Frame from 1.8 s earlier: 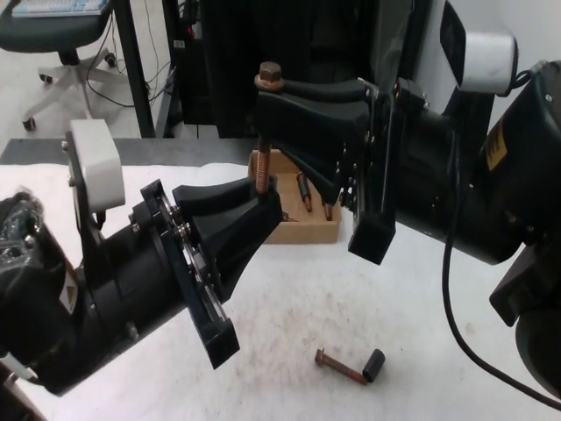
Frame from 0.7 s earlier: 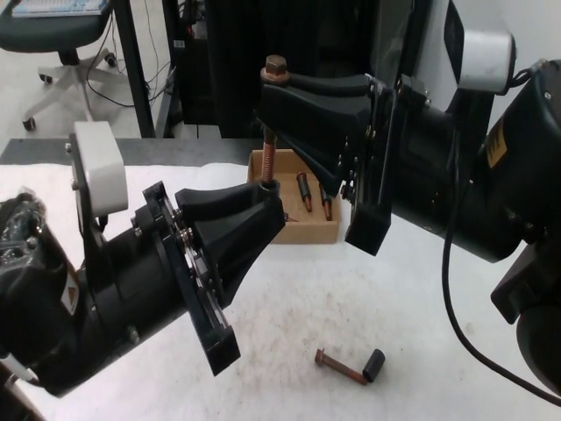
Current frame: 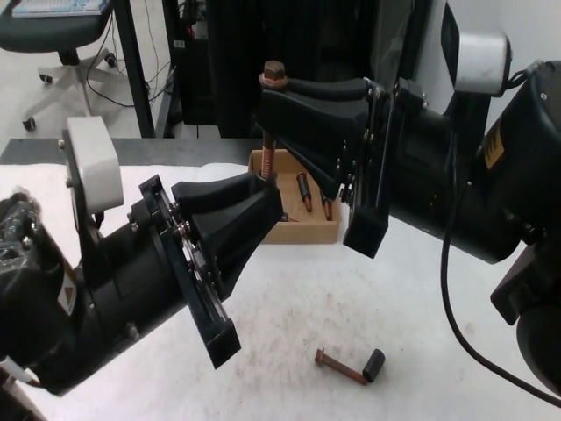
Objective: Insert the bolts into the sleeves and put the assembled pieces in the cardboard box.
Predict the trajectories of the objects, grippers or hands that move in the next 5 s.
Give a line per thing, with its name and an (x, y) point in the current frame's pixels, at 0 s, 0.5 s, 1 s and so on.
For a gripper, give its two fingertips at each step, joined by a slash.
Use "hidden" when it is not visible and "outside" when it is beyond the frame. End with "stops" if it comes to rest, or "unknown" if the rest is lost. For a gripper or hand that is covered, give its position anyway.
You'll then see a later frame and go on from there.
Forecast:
rusty hex bolt: (271, 125) (265, 155) (239, 175) (242, 174) (253, 176) (280, 178) (287, 190) (288, 203) stops
black sleeve: (266, 189) (263, 175) (239, 158) (242, 158) (257, 162) (284, 168) (291, 184) (292, 198) stops
left gripper: (254, 181)/(278, 199) (251, 169)/(275, 187) (228, 148)/(252, 168) (232, 149)/(255, 168) (249, 154)/(266, 169) (277, 162)/(291, 172) (279, 162)/(300, 173) (269, 166)/(297, 178) (226, 222)/(253, 231) (157, 358)/(173, 370) (145, 330)/(154, 340)
right gripper: (261, 104)/(283, 88) (254, 139)/(276, 117) (254, 140)/(266, 111) (303, 88)/(312, 72) (366, 123)/(376, 113) (415, 166)/(422, 157) (423, 177)/(430, 168) (420, 183)/(427, 174) (395, 221)/(402, 210) (338, 308)/(345, 296) (343, 318)/(354, 305)

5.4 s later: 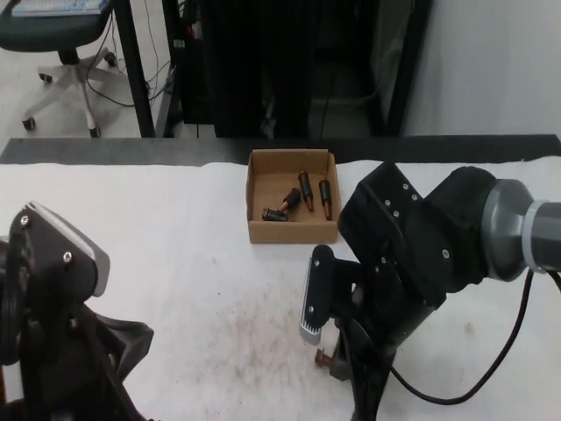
rusty hex bolt: (341, 367) (341, 367) (342, 363) (342, 362) (342, 362) (342, 362) (342, 362) (340, 359) (336, 331) (361, 249) (481, 172)
left gripper: (142, 327)/(151, 337) (147, 339)/(156, 347) (147, 339)/(156, 348) (147, 338)/(156, 347) (148, 334)/(157, 343) (149, 330)/(159, 339) (149, 330)/(159, 339) (149, 322)/(159, 332) (151, 317)/(160, 326) (193, 319)/(203, 330) (282, 254)/(291, 271)
right gripper: (335, 375)/(349, 355) (325, 382)/(340, 354) (323, 378)/(340, 349) (322, 354)/(337, 328) (323, 351)/(338, 326) (323, 348)/(338, 324) (329, 363)/(344, 340) (328, 362)/(340, 345) (323, 332)/(334, 317) (346, 242)/(359, 229) (467, 158)/(481, 145)

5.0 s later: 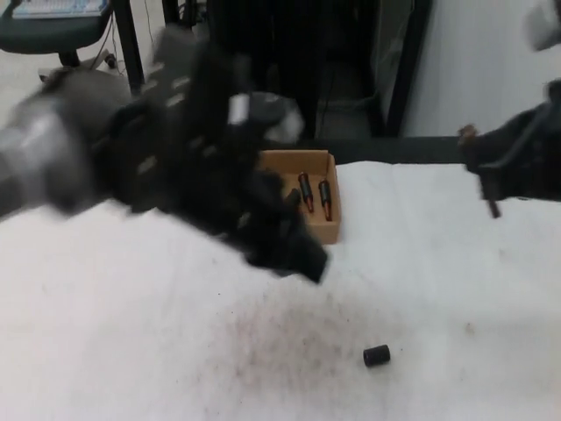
rusty hex bolt: (481, 172) (558, 218) (551, 218) (548, 224) (545, 229) (542, 234) (539, 225) (536, 215) (534, 205) (416, 128) (316, 65)
black sleeve: (377, 355) (377, 355) (377, 355) (377, 355) (377, 355) (377, 355) (370, 314) (362, 272) (355, 231) (319, 210) (288, 187)
left gripper: (282, 254)/(291, 271) (399, 302)/(367, 333) (395, 337)/(361, 357) (396, 339)/(362, 358) (396, 341)/(363, 359) (397, 343)/(365, 360) (386, 303)/(359, 319) (375, 262)/(354, 278) (364, 222)/(349, 238) (318, 203)/(322, 223) (279, 182)/(298, 205)
right gripper: (467, 158)/(481, 145) (545, 200)/(559, 188) (538, 201)/(555, 188) (535, 206)/(552, 193) (531, 212)/(548, 199) (528, 218)/(545, 204) (526, 208)/(543, 195) (524, 198)/(541, 186) (522, 188)/(539, 176) (405, 106)/(424, 92) (307, 39)/(327, 23)

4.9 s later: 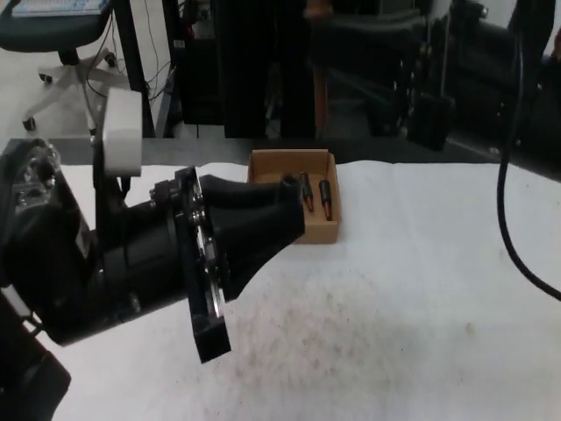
rusty hex bolt: (321, 67) (297, 59) (278, 53) (278, 56) (278, 61) (267, 79) (263, 81) (263, 74) (263, 66) (262, 70) (262, 81)
black sleeve: (290, 193) (280, 163) (273, 139) (274, 139) (276, 146) (280, 152) (278, 150) (274, 147) (270, 143) (268, 141) (267, 140)
left gripper: (281, 188)/(300, 210) (271, 161)/(292, 182) (262, 139)/(286, 159) (263, 138)/(287, 160) (266, 145)/(289, 166) (268, 150)/(292, 172) (267, 148)/(290, 169) (263, 145)/(287, 165) (259, 142)/(283, 161) (256, 139)/(281, 158) (255, 138)/(280, 157)
right gripper: (312, 40)/(331, 25) (287, 35)/(308, 18) (267, 32)/(289, 13) (267, 35)/(289, 15) (266, 40)/(288, 20) (257, 61)/(279, 39) (254, 64)/(275, 41) (253, 57)/(275, 34) (252, 48)/(274, 25) (251, 51)/(272, 28) (249, 62)/(271, 39)

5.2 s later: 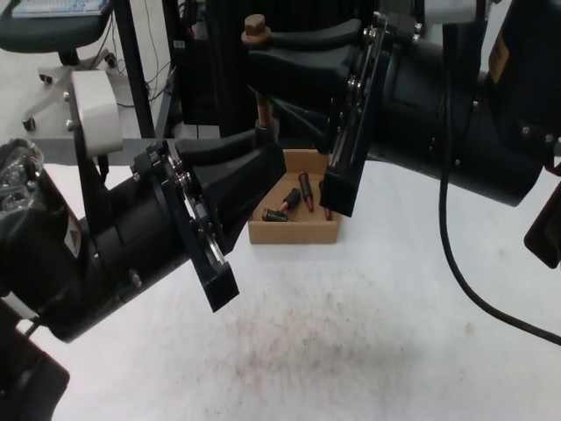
rusty hex bolt: (261, 85) (260, 76) (259, 68) (259, 66) (258, 81) (258, 87) (253, 96) (241, 110) (233, 124) (243, 132) (282, 130)
black sleeve: (266, 139) (264, 127) (261, 116) (260, 113) (256, 101) (255, 99) (252, 97) (241, 89) (234, 106) (246, 118) (284, 118)
left gripper: (255, 137)/(280, 156) (252, 126)/(277, 145) (249, 115)/(275, 133) (248, 113)/(274, 131) (244, 99)/(269, 117) (243, 97)/(269, 116) (240, 96)/(265, 114) (230, 85)/(255, 103) (223, 102)/(246, 118) (237, 114)/(255, 127) (275, 113)/(292, 125)
right gripper: (249, 67)/(270, 43) (248, 57)/(270, 33) (247, 48)/(269, 24) (246, 46)/(269, 22) (246, 60)/(268, 28) (247, 66)/(272, 31) (251, 70)/(280, 33) (252, 73)/(282, 36) (260, 60)/(285, 27) (313, 62)/(326, 36) (390, 124)/(397, 103)

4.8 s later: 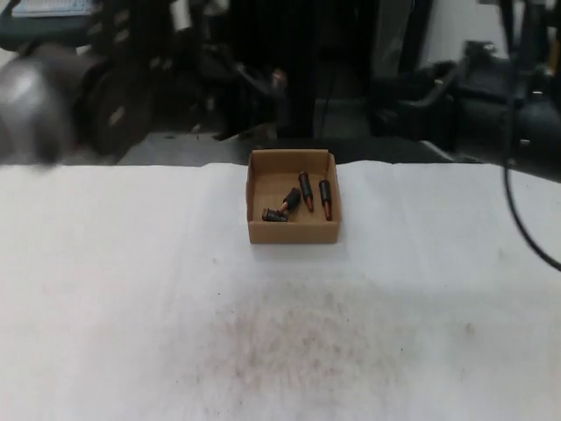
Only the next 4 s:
rusty hex bolt: (275, 107) (291, 163) (298, 192) (299, 202) (300, 208) stops
black sleeve: (277, 96) (295, 152) (302, 182) (302, 196) (302, 203) stops
left gripper: (267, 90)/(285, 103) (286, 147)/(302, 158) (280, 167)/(299, 176) (259, 161)/(284, 169) (202, 214)/(224, 222) (116, 330)/(124, 338) (116, 346)/(124, 355) (116, 365)/(124, 375) (117, 375)/(124, 385)
right gripper: (371, 110)/(377, 87) (420, 145)/(428, 128) (453, 201)/(461, 187) (476, 270)/(483, 258) (508, 309)/(514, 297) (541, 313)/(547, 299) (528, 359)/(532, 345) (520, 372)/(525, 359) (510, 400)/(516, 387)

